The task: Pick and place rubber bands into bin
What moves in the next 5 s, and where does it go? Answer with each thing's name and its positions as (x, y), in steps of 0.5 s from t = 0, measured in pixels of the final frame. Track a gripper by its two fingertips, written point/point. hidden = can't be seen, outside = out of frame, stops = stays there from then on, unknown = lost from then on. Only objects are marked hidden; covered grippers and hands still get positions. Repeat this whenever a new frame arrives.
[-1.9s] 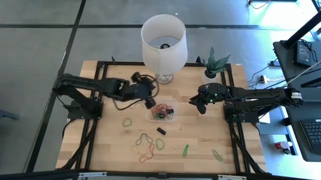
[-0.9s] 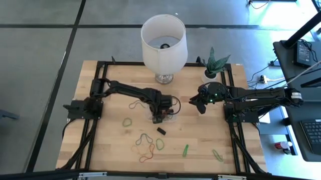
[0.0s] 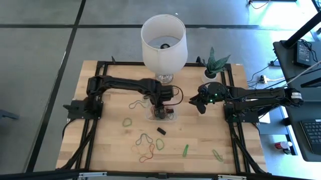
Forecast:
robot's left gripper: (160, 105)/(160, 109) (151, 100)/(151, 100) (131, 98)/(131, 98) (127, 99)/(127, 99) (127, 100)/(127, 100) (127, 100)/(127, 100) (127, 99)/(127, 99) (128, 98)/(128, 98) stops
robot's right gripper: (189, 103)/(190, 100) (189, 103)/(189, 102) (206, 121)/(206, 121) (214, 145)/(216, 143) (216, 159)/(222, 154) (218, 164)/(219, 164) (203, 144)/(203, 144) (176, 113)/(176, 113) (161, 108)/(161, 108) (162, 115)/(162, 114) (160, 115)/(164, 112)

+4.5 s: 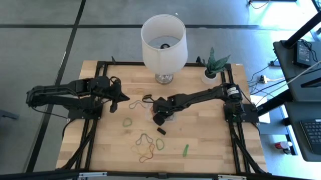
wide flat black band: (161, 131) (161, 131) (161, 131) (161, 131) (161, 131) (162, 131) (161, 132) (160, 133) hidden hidden (156, 118)
robot's right gripper: (162, 115)/(162, 114) (160, 115)/(164, 112) (163, 122)/(165, 118) (167, 141)/(169, 137) (163, 140)/(167, 134) (161, 136)/(165, 131) (163, 139)/(163, 138) (160, 121)/(160, 121) (159, 111)/(159, 111) (160, 114)/(161, 112) (161, 112)/(164, 107)

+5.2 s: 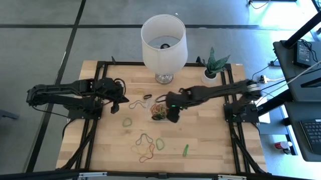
grey-green wavy rubber band: (137, 105) (137, 105) (137, 105) (137, 105) (137, 105) (137, 104) (144, 102) hidden hidden hidden hidden
robot's left gripper: (129, 101)/(129, 101) (133, 102)/(133, 102) (136, 105)/(136, 105) (134, 104)/(135, 106) (130, 103)/(133, 108) (130, 106)/(130, 106) (136, 97)/(136, 97) (151, 100)/(151, 100) (161, 111)/(161, 111) stops
robot's right gripper: (169, 110)/(172, 105) (187, 112)/(189, 108) (193, 112)/(194, 109) stops

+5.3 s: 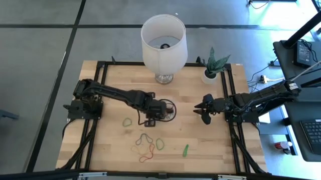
light green round rubber band: (127, 122) (127, 122) hidden hidden hidden hidden hidden (163, 111) stops
robot's left gripper: (155, 110)/(155, 113) (138, 115)/(138, 118) (126, 118)/(126, 120) (127, 121)/(127, 121) (145, 108)/(145, 108) (168, 105)/(168, 105) (167, 112)/(167, 114) (162, 102)/(162, 107) (143, 107)/(143, 107) (132, 111)/(132, 111) (130, 114)/(130, 114)
robot's right gripper: (193, 111)/(194, 108) (193, 111)/(195, 108) (193, 108)/(195, 105) (193, 108)/(195, 105) (193, 108)/(194, 105) (193, 108)/(194, 105) (193, 108)/(195, 105) (192, 108)/(193, 105) (186, 111)/(186, 111) (186, 132)/(187, 132) (188, 147)/(192, 147)

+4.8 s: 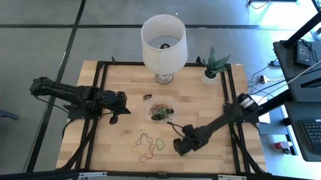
bright green narrow rubber band: (186, 150) hidden hidden hidden hidden hidden hidden (160, 112) stops
robot's right gripper: (187, 144)/(189, 144) (184, 150)/(189, 149) (183, 142)/(183, 142) (161, 112)/(161, 112) (158, 109)/(158, 109) (155, 114)/(158, 111) (152, 116)/(157, 110) (146, 137)/(146, 131) (142, 141)/(142, 135) (143, 139)/(143, 139) (140, 138)/(140, 136)

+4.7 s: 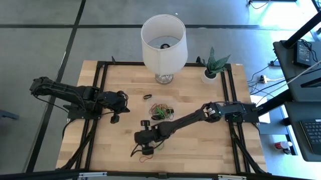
dark green wavy rubber band: (144, 139) (144, 139) (143, 138) (142, 137) hidden hidden hidden (158, 114) stops
robot's left gripper: (130, 112)/(130, 112) (130, 111)/(130, 112) (130, 111)/(130, 112) (130, 111)/(130, 111) (130, 111)/(130, 112) (130, 111)/(130, 111) (131, 108)/(131, 108) (132, 102)/(132, 102) (134, 96)/(135, 98) (135, 92)/(136, 98) (138, 92)/(138, 96)
robot's right gripper: (139, 139)/(139, 139) (141, 139)/(141, 136) (143, 139)/(143, 137) (141, 132)/(141, 132) (152, 116)/(152, 116) (159, 107)/(159, 107) (158, 115)/(159, 111) (161, 111)/(161, 103) (183, 106)/(184, 101) (190, 106)/(191, 103) (190, 101)/(192, 99)

